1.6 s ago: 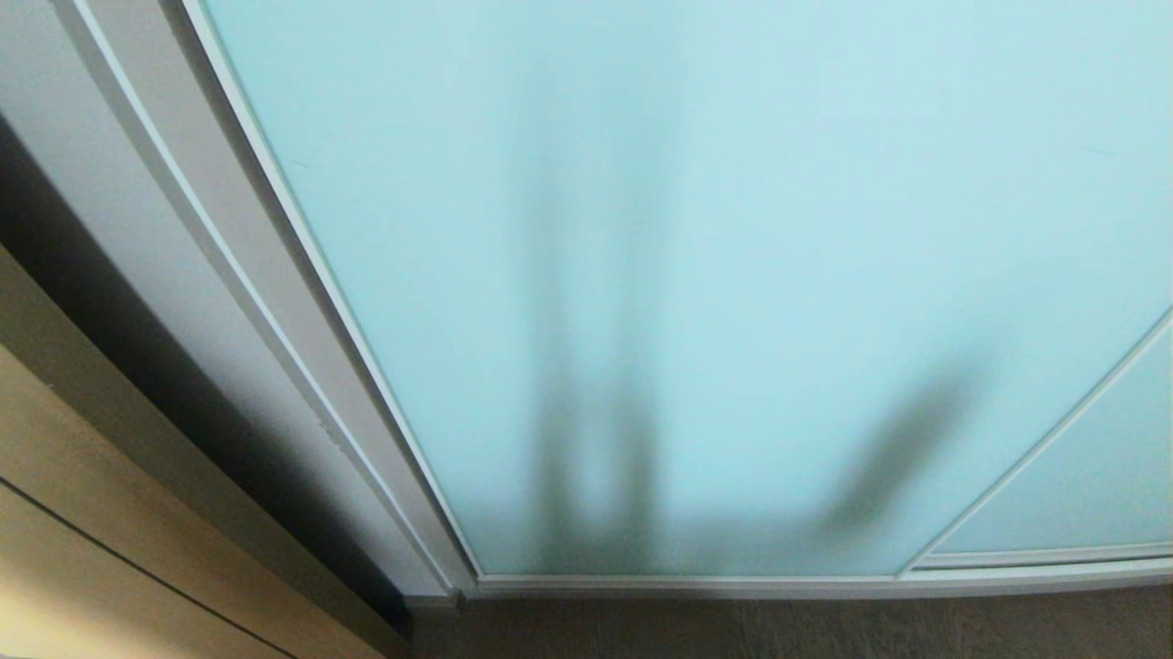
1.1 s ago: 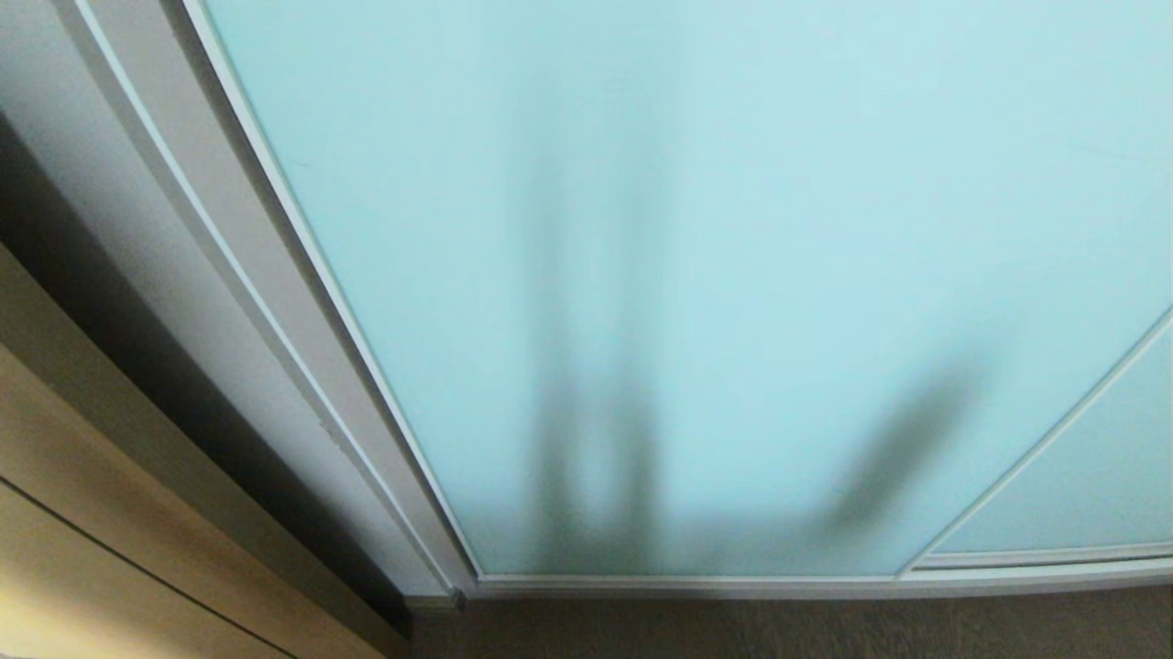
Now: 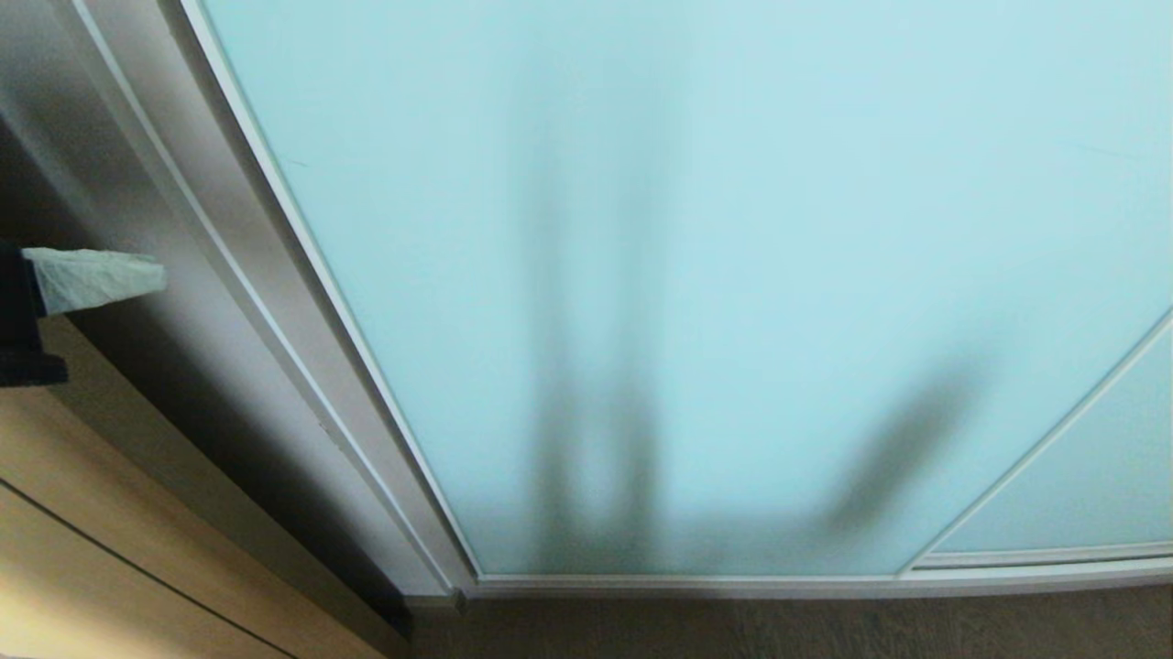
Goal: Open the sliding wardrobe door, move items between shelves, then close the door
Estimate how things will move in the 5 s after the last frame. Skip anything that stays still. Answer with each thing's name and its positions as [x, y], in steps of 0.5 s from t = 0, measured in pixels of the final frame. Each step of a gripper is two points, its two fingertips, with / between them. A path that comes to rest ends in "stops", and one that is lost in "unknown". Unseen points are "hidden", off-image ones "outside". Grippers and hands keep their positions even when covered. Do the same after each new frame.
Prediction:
light blue sliding wardrobe door: [706, 256] [706, 256] [706, 256] [706, 256] [706, 256] [728, 258] [764, 263] [808, 268] [853, 273] [888, 277] [910, 279]
robot's left gripper: [166, 273]/[169, 273] [224, 260]/[226, 261] [263, 266]/[265, 266] [287, 272]/[288, 272] [313, 277]/[315, 277] [346, 290]/[347, 290] [403, 301]/[405, 301] [412, 299]/[413, 299] [430, 275]/[431, 275] [485, 259]/[487, 259] [588, 267]/[589, 267]

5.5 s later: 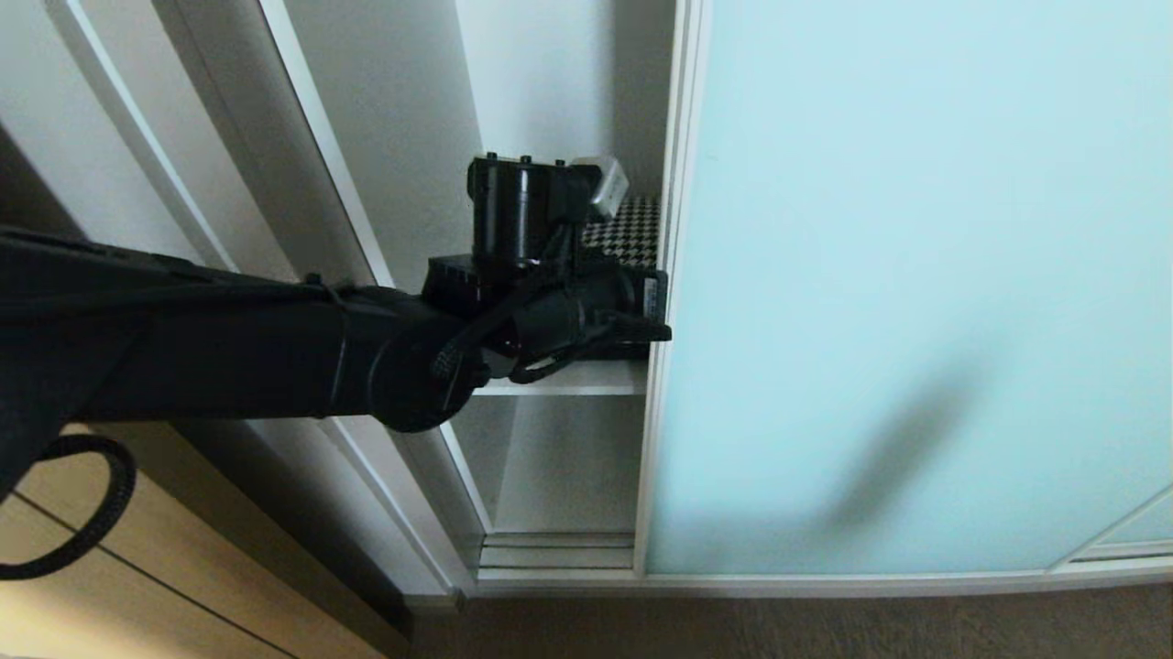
light blue sliding wardrobe door: [926, 282] [951, 285] [992, 297] [1028, 317] [1057, 340] [1074, 362] [1087, 384] [1098, 403] [1104, 413] stops
robot's left gripper: [650, 286]/[651, 286] [697, 296]/[699, 296] [760, 324]/[762, 325] [696, 260]/[698, 260] [418, 190]/[420, 190] [195, 277]/[197, 277] outside outside outside outside outside

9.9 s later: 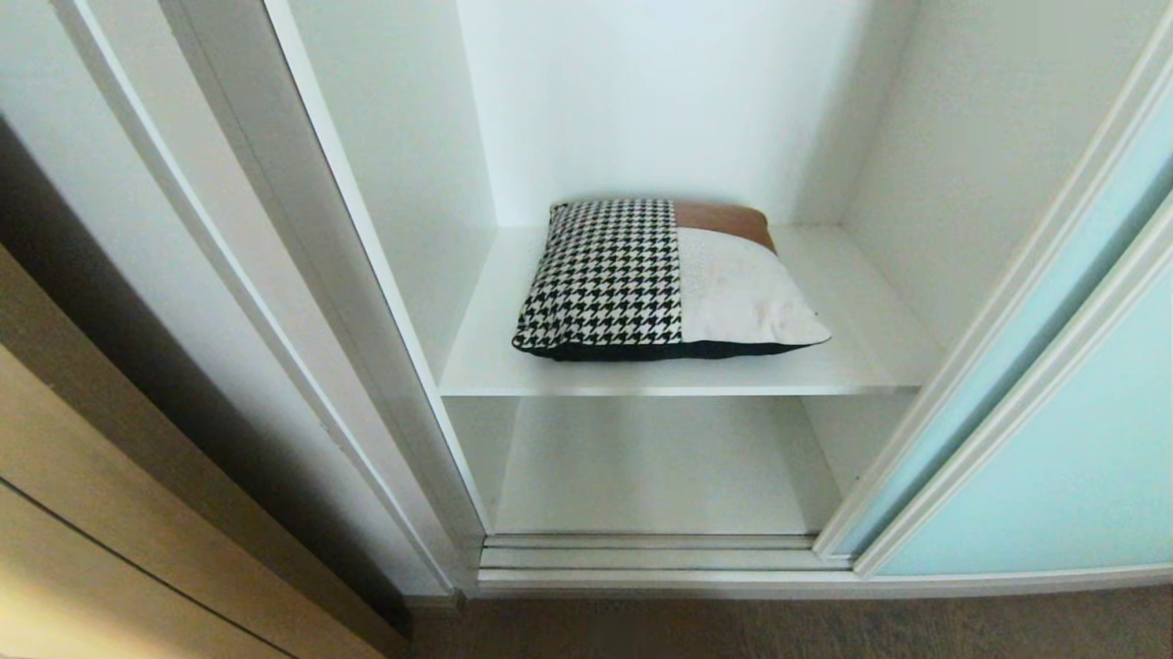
robot's right gripper: outside [1030, 282]/[1031, 284] [857, 326]/[858, 327] [840, 315]/[864, 336] [821, 317]/[859, 356] [805, 305]/[836, 350] [797, 304]/[827, 353] [775, 298]/[803, 343] [766, 293]/[791, 332] [765, 293]/[787, 329] [767, 275]/[782, 312]

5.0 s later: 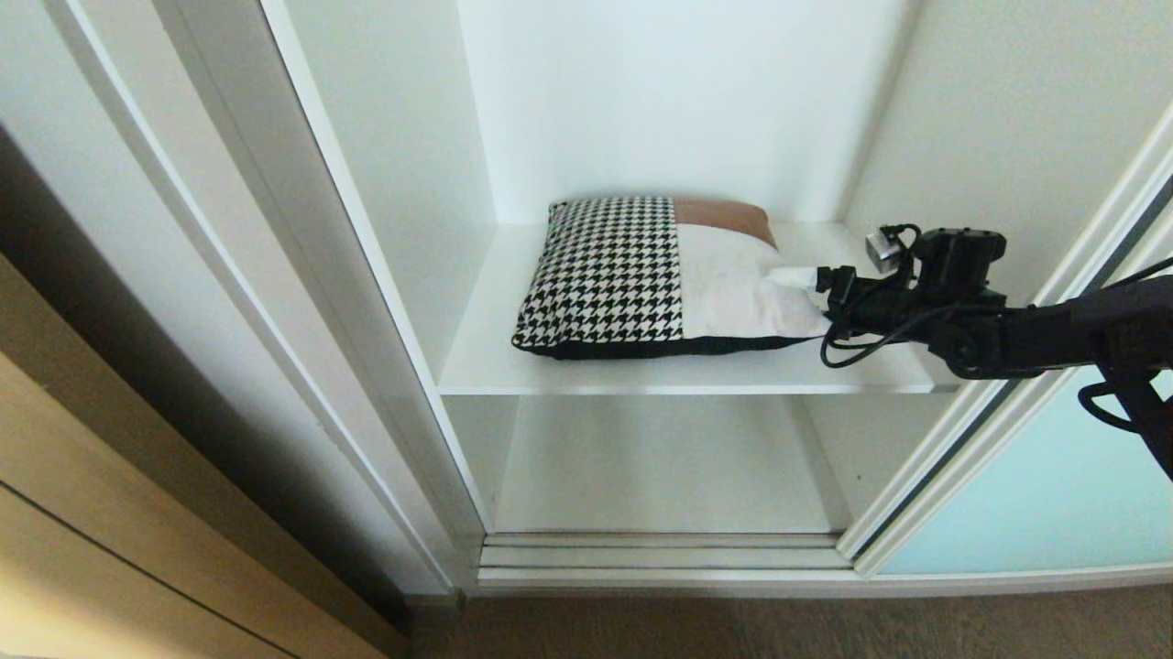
houndstooth patchwork pillow: [663, 280] [662, 280] [663, 282] [668, 288] [684, 297] [714, 308] [733, 319] stops
robot's left gripper: outside outside outside outside outside outside outside outside outside [193, 430]/[194, 431] [441, 407]/[442, 407]
robot's right gripper: [767, 275]/[782, 312] [753, 289]/[770, 326] [756, 302]/[763, 316] [767, 320]/[769, 325] [788, 316]/[790, 322] [840, 321]/[843, 327] [849, 357]/[852, 363] stops

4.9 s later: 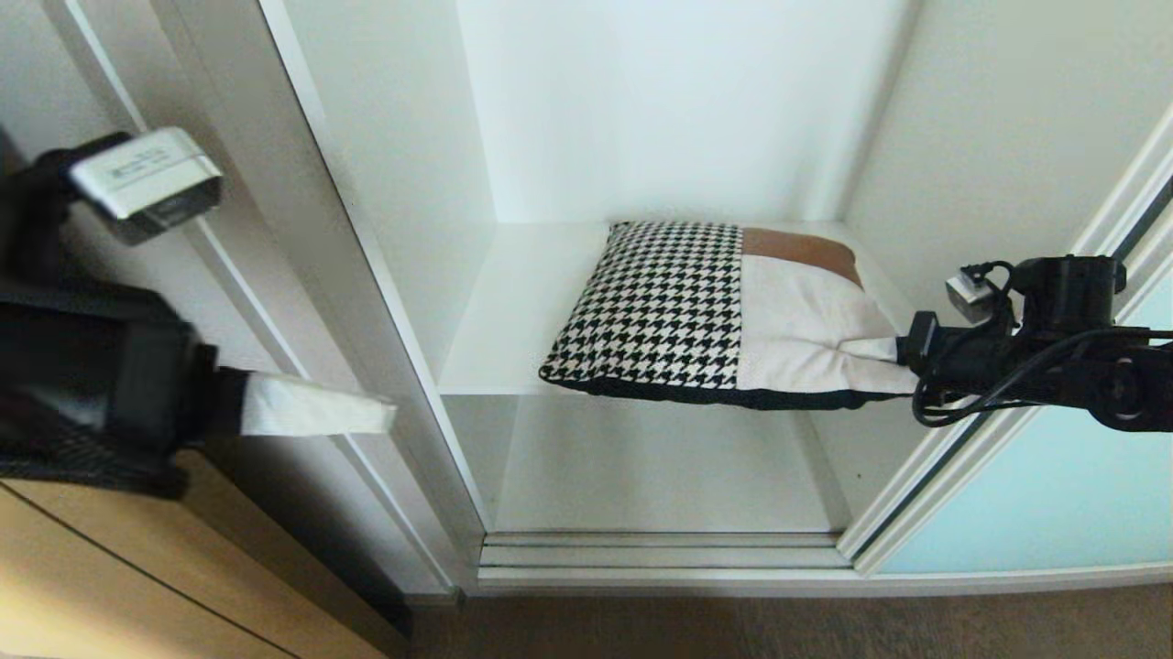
houndstooth patchwork pillow: [728, 318] [732, 319] [737, 322] [739, 322] [741, 322] [742, 322] [742, 322] [742, 323] [741, 329] [743, 335] [748, 342]
robot's left gripper: [390, 405]/[391, 405] [506, 366]/[507, 366] [530, 372]/[562, 369] [545, 392]/[602, 389] [553, 396]/[617, 393] [558, 384]/[620, 373] [575, 373]/[634, 358] [588, 372]/[630, 359] [604, 360]/[609, 358] [610, 363]/[615, 362] [608, 349]/[614, 347]
robot's right gripper: [842, 353]/[845, 359] [848, 352]/[851, 358] [854, 356]/[857, 362] [855, 358]/[858, 364] [858, 358]/[861, 364] [860, 359]/[863, 365] [859, 357]/[862, 363] [859, 357]/[862, 364] [852, 366]/[856, 372] [855, 371]/[858, 376] [865, 370]/[868, 376]

